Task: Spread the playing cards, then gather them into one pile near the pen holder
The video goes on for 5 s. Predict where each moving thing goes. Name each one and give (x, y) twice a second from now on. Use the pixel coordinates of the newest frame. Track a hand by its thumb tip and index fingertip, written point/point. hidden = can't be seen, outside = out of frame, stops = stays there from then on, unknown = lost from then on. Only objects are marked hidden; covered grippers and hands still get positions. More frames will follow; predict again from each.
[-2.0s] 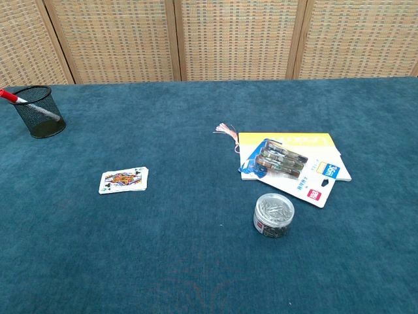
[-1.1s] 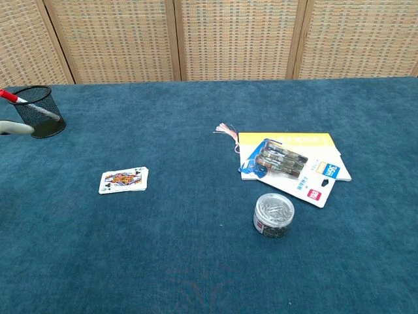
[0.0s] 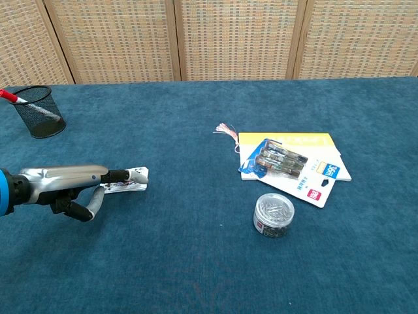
queen of clubs card: (122, 180) (101, 169) (76, 165) (73, 165) (72, 165) (72, 165) (72, 165) (72, 165) (72, 165) (72, 165) hidden
ace of spades card: (123, 180) (119, 179) (119, 179) (119, 179) (126, 184) (132, 210) stops
robot hand: (101, 188)/(147, 181) (82, 180)/(123, 172) (66, 171)/(109, 164) (81, 171)/(126, 163) (98, 187)/(142, 180) (90, 221)/(144, 214) (96, 179)/(138, 147) (106, 180)/(131, 149) (107, 189)/(129, 156) (110, 193)/(128, 164) (113, 194)/(129, 168)

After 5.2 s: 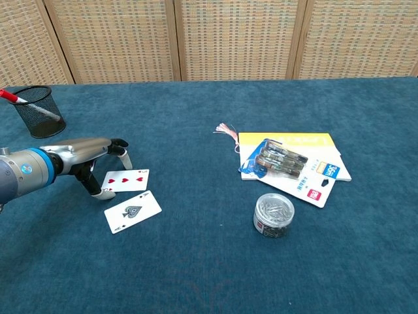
three of hearts card: (125, 181) (125, 181) (125, 178) (119, 170) (96, 161) (64, 153) (69, 160) (71, 163) stops
robot hand: (114, 194)/(130, 168) (115, 194)/(129, 168) (114, 190)/(127, 166) (108, 182)/(121, 160) (87, 173)/(97, 152) (56, 164)/(64, 145) (60, 171)/(69, 151) (59, 175)/(71, 148) (68, 173)/(84, 136) (91, 183)/(112, 136) (120, 207)/(145, 156)

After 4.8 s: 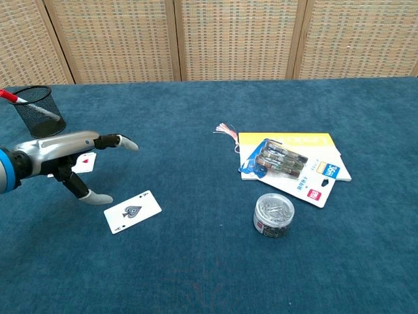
ace of spades card: (133, 212) (133, 212) (133, 212) (133, 213) (133, 217) stops
robot hand: (111, 200)/(137, 149) (133, 218)/(157, 167) (144, 229)/(168, 175) (148, 239)/(174, 184) (153, 253)/(184, 194) (148, 241)/(181, 179) (120, 234)/(141, 194) (124, 235)/(143, 196) (128, 241)/(146, 201) (128, 241)/(142, 204) (126, 237)/(137, 204)

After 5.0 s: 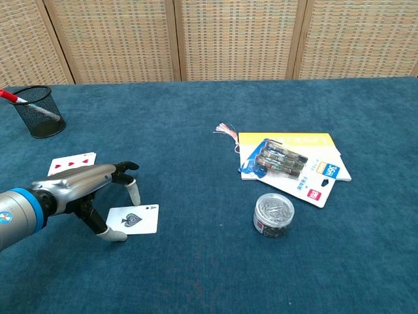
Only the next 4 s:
ace of spades card: (131, 220) (126, 211) (112, 191) (90, 168) (77, 159) (73, 161) (72, 162) stops
robot hand: (126, 237)/(137, 204) (118, 226)/(131, 194) (105, 205)/(118, 176) (84, 180)/(94, 154) (72, 170)/(80, 147) (69, 172)/(77, 148) (68, 174)/(75, 150) (66, 173)/(77, 144) (65, 168)/(79, 123)

